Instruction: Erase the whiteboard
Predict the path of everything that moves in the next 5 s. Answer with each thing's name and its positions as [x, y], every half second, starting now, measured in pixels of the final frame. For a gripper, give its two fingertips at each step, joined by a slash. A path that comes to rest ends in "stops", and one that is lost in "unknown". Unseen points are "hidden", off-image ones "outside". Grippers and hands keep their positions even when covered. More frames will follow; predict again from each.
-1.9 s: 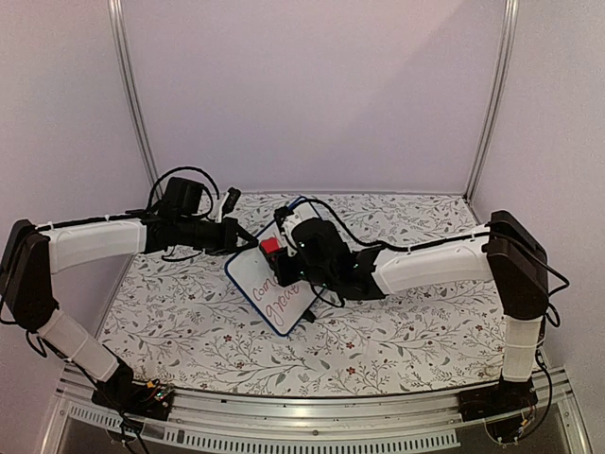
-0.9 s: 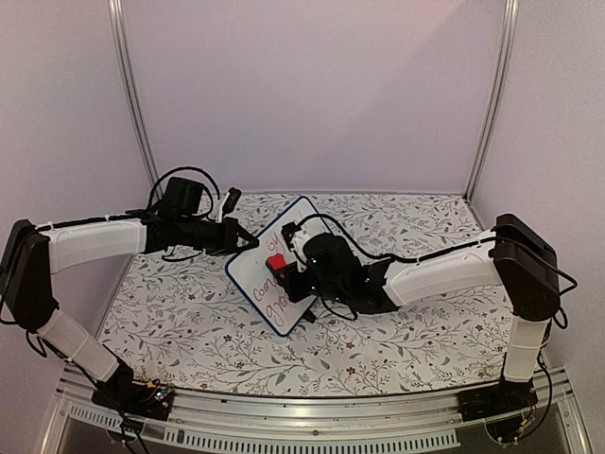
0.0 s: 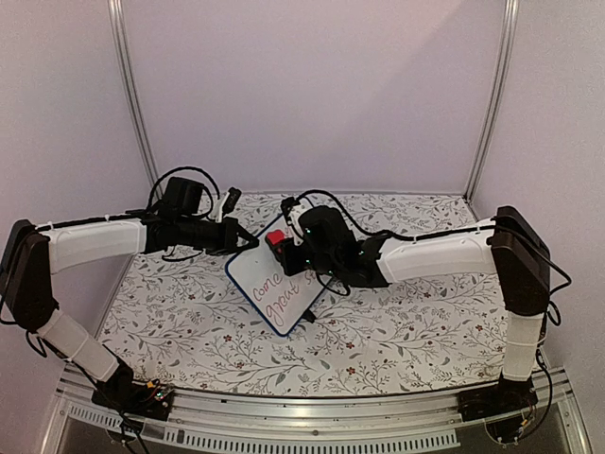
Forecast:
red and black eraser: [278, 243] [279, 242] [279, 246] [283, 254] [285, 258] [285, 254] [283, 246] [283, 242] [285, 243] [287, 244] [285, 238]
robot's right gripper: [276, 248]/[285, 245] [275, 249]/[284, 246] [274, 254]/[283, 251] [279, 263]/[288, 259] [283, 265]/[291, 262] [284, 262]/[293, 259] [280, 248]/[289, 245] [280, 246]/[290, 243] [288, 255]/[297, 252] [289, 255]/[299, 252] [281, 243]/[290, 240]

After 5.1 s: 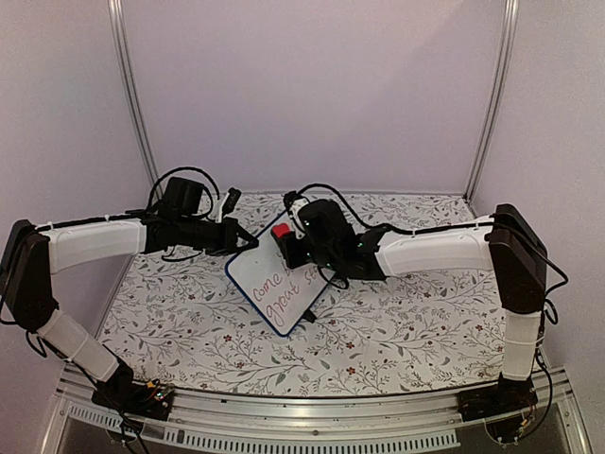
red and black eraser: [284, 236] [283, 235] [292, 247] [294, 252] [294, 260] [292, 260] [279, 255] [290, 261] [299, 258] [293, 242] [291, 235]
robot's right gripper: [280, 242]/[289, 239] [280, 240]/[290, 237] [290, 253]/[299, 250] [289, 259]/[299, 256] [289, 268]/[298, 265] [287, 267]/[296, 263] [276, 259]/[285, 255] [289, 266]/[298, 262] [297, 262]/[306, 258] [291, 246]/[300, 243] [287, 239]/[296, 236]

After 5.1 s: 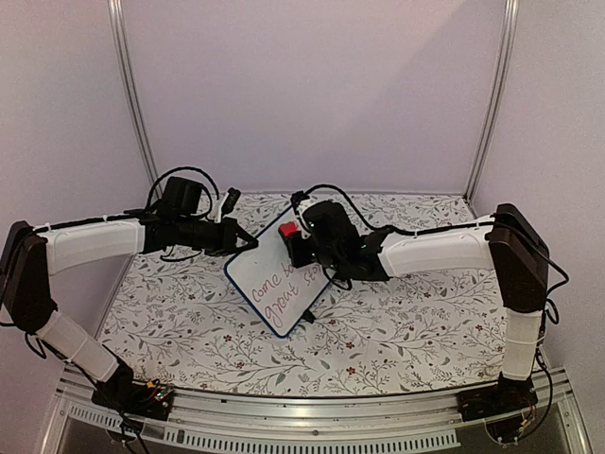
red and black eraser: [290, 235] [296, 241] [299, 245] [301, 248] [304, 251] [303, 255] [301, 260] [294, 257] [285, 254] [281, 263] [286, 252]
robot's right gripper: [288, 241]/[297, 238] [297, 253]/[306, 250] [288, 236]/[298, 233] [297, 251]/[306, 248] [303, 259]/[312, 257] [285, 250]/[294, 247] [298, 265]/[307, 262] [284, 242]/[293, 239] [280, 251]/[288, 248] [277, 276]/[285, 271] [286, 250]/[295, 247]

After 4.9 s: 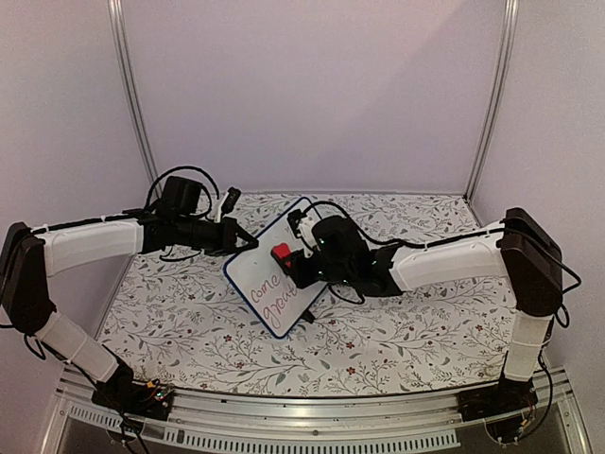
red and black eraser: [284, 257] [294, 232] [302, 245] [300, 241] [297, 232] [309, 247] [302, 235] [302, 234] [310, 242] [302, 226] [315, 243]
robot's right gripper: [282, 261]/[291, 258] [291, 237]/[300, 235] [301, 255]/[310, 253] [294, 242]/[303, 240] [293, 234]/[301, 233] [307, 253]/[316, 251] [297, 234]/[306, 233] [303, 243]/[311, 242] [306, 247]/[315, 245] [297, 228]/[306, 227] [312, 250]/[321, 249]

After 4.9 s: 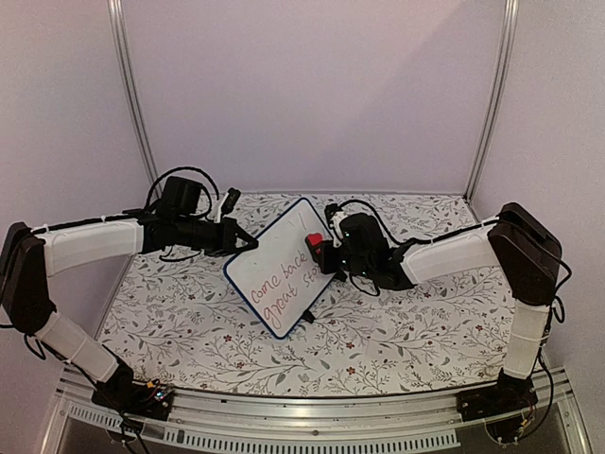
red and black eraser: [316, 245] [313, 232] [309, 220] [312, 222] [317, 235] [315, 234] [316, 236] [317, 238] [320, 246] [304, 226] [280, 245]
robot's right gripper: [313, 251]/[321, 249] [307, 229]/[315, 228] [305, 219]/[313, 217] [310, 232]/[317, 231] [314, 245]/[322, 243] [304, 230]/[312, 229] [300, 225]/[308, 223] [312, 244]/[320, 242] [316, 252]/[324, 250] [298, 232]/[306, 229] [276, 253]/[284, 249]

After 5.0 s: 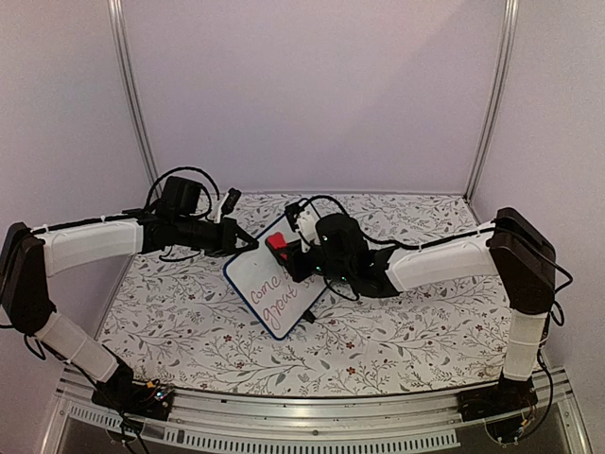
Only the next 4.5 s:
red and black eraser: [279, 247] [274, 266] [270, 285] [262, 287] [253, 288] [259, 292] [265, 295] [262, 291] [262, 294] [270, 309]
robot's right gripper: [274, 255]/[282, 250] [267, 276]/[275, 271] [266, 293]/[273, 287] [258, 303]/[265, 296] [248, 292]/[256, 284] [258, 296]/[266, 289] [265, 300]/[274, 293] [258, 292]/[266, 285] [261, 301]/[269, 294] [270, 316]/[278, 309]

